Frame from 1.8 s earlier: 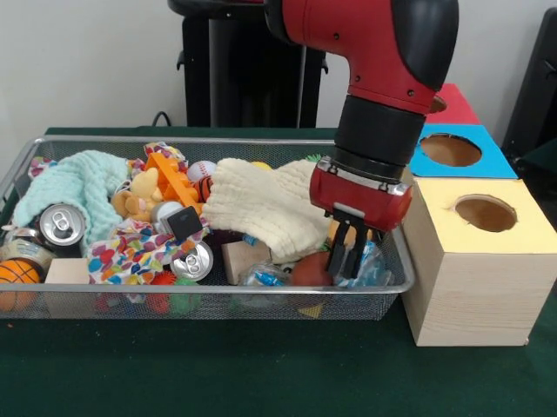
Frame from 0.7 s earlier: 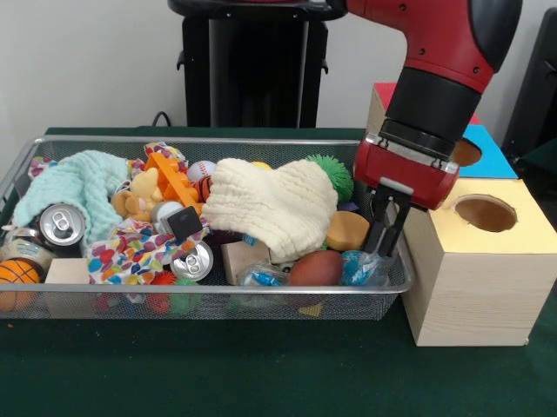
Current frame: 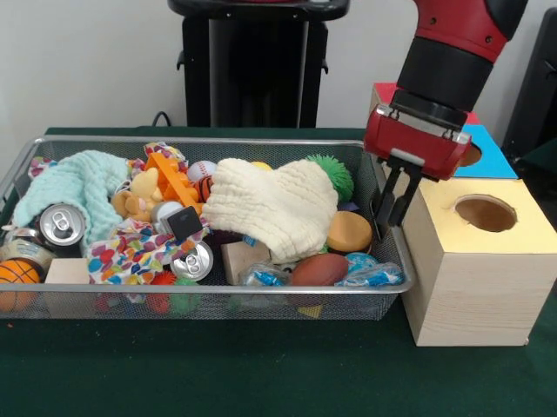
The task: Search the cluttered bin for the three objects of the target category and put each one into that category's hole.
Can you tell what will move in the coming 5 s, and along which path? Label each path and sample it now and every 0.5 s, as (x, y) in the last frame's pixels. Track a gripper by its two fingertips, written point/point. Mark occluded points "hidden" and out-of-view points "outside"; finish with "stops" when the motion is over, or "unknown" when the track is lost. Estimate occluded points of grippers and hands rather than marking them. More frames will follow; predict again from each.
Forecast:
gripper: (382, 220)/(382, 220) (396, 175)/(396, 175) (369, 186)/(369, 186) (354, 214)/(338, 207) (380, 228)/(346, 213) (388, 239)/(357, 223) (354, 248)/(325, 231) (332, 253)/(303, 236) (348, 265)/(318, 248) (366, 273)/(336, 256) (395, 284)/(362, 268)

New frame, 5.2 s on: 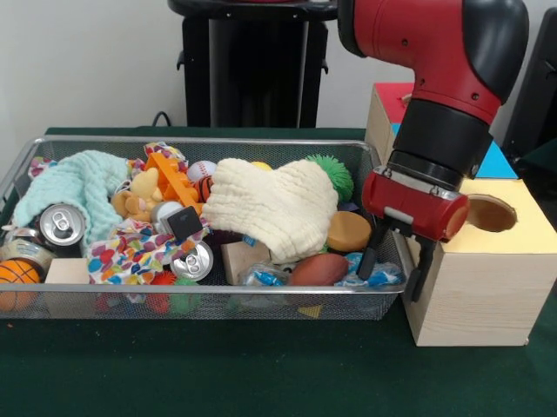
gripper: (395, 294)/(362, 277) (392, 295)/(360, 279) (398, 284)/(366, 267) (404, 277)/(372, 261) (403, 278)/(371, 261) (395, 274)/(364, 257) (393, 274)/(362, 257) (390, 275)/(360, 257) (388, 277)/(358, 259) stops

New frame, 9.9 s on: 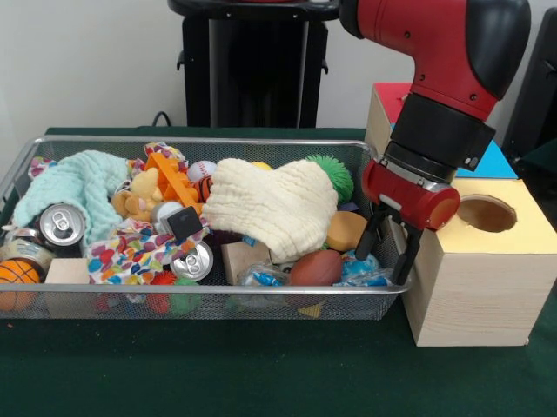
gripper: (384, 276)/(359, 258) (384, 277)/(359, 259) (358, 296)/(332, 280) (364, 295)/(338, 279) (364, 295)/(338, 279) (365, 295)/(339, 280) (366, 294)/(338, 280) (367, 293)/(338, 281) (369, 292)/(340, 280) (375, 287)/(345, 277) (377, 285)/(345, 277)

